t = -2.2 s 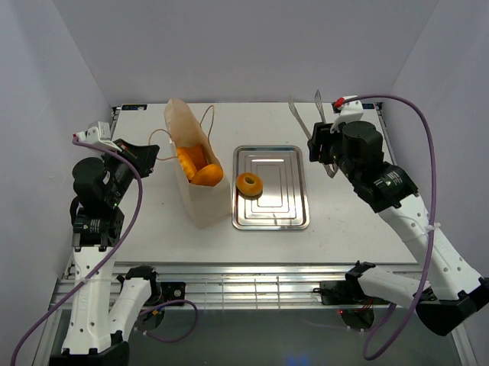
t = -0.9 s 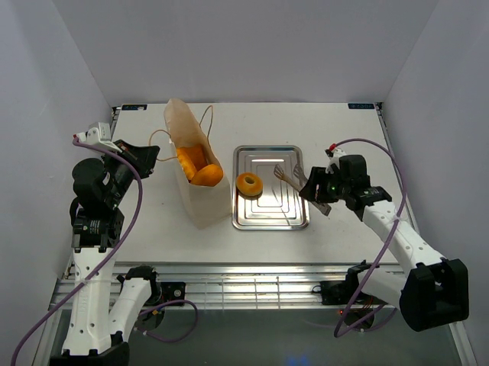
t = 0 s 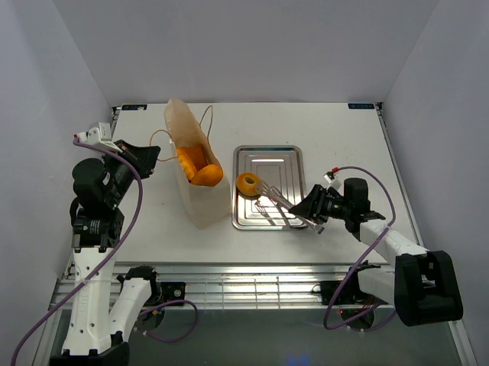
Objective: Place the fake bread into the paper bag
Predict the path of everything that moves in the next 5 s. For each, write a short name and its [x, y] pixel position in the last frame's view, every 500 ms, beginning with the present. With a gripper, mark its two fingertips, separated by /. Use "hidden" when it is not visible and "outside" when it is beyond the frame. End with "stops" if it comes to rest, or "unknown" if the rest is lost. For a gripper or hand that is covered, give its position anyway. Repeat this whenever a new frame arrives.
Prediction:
metal tongs: [288, 206] [287, 212] [288, 211] [287, 209] [283, 208] [278, 206] [275, 206] [276, 207] [275, 208] [273, 206] [273, 204]
robot's right gripper: [289, 210]/[295, 214] [289, 215]/[293, 222] [289, 213]/[292, 222] [289, 209]/[291, 220] [284, 209]/[285, 219] [278, 208]/[280, 218] [275, 207]/[278, 217] [275, 211]/[279, 220] [274, 211]/[279, 220] [274, 210]/[278, 218] [272, 205]/[276, 214]

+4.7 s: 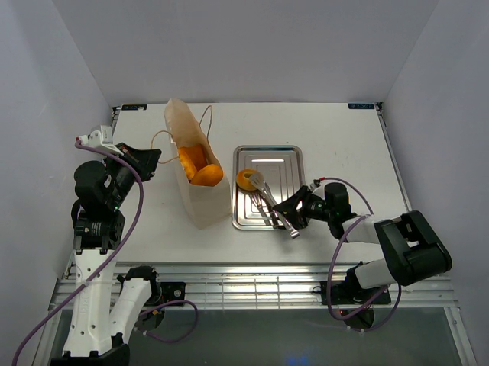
ring-shaped fake bread: [249, 180] [250, 178] [250, 177] [250, 177] [251, 170] [257, 142] [244, 108] [210, 96] [182, 110] [184, 118] [197, 142]
metal tongs: [273, 205] [273, 203] [273, 201] [273, 201] [275, 194] [282, 171] [277, 140] [253, 128] [227, 136] [223, 140] [224, 140]
robot's right gripper: [273, 207]/[277, 216] [272, 205]/[275, 213] [272, 204]/[274, 211] [272, 204]/[274, 210] [275, 198]/[277, 203] [282, 180]/[285, 184] [284, 149]/[288, 151] [253, 139]/[259, 137] [231, 148]/[238, 145] [226, 151]/[235, 147] [226, 151]/[237, 147]

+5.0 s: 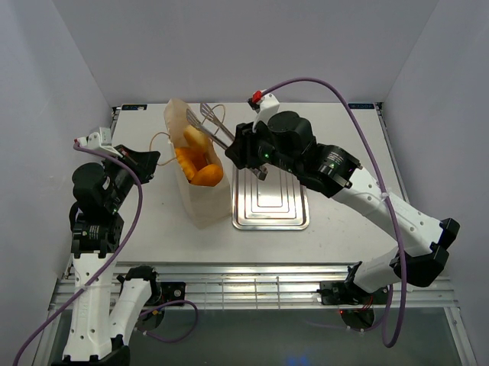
ring-shaped fake bread: [196, 140] [199, 161] stops
metal tongs: [224, 140] [223, 139] [224, 136] [230, 129] [279, 115] [333, 137] [321, 180] [321, 189] [322, 192] [317, 195] [316, 195]
robot's left gripper: [158, 152]/[158, 152] [158, 152]/[158, 152] [146, 149]/[161, 145] [135, 148]/[155, 141] [123, 147]/[145, 138] [130, 152]/[150, 142] [134, 156]/[154, 146] [136, 158]/[156, 148] [138, 158]/[158, 148] [141, 157]/[160, 148] [143, 159]/[161, 149]
robot's right gripper: [226, 152]/[237, 147] [224, 151]/[236, 147] [225, 148]/[237, 144] [232, 144]/[243, 139] [276, 128]/[289, 124] [327, 146]/[338, 147] [316, 185]/[325, 186] [316, 193]/[325, 195] [317, 198]/[330, 200] [313, 202]/[329, 205] [312, 200]/[333, 202]

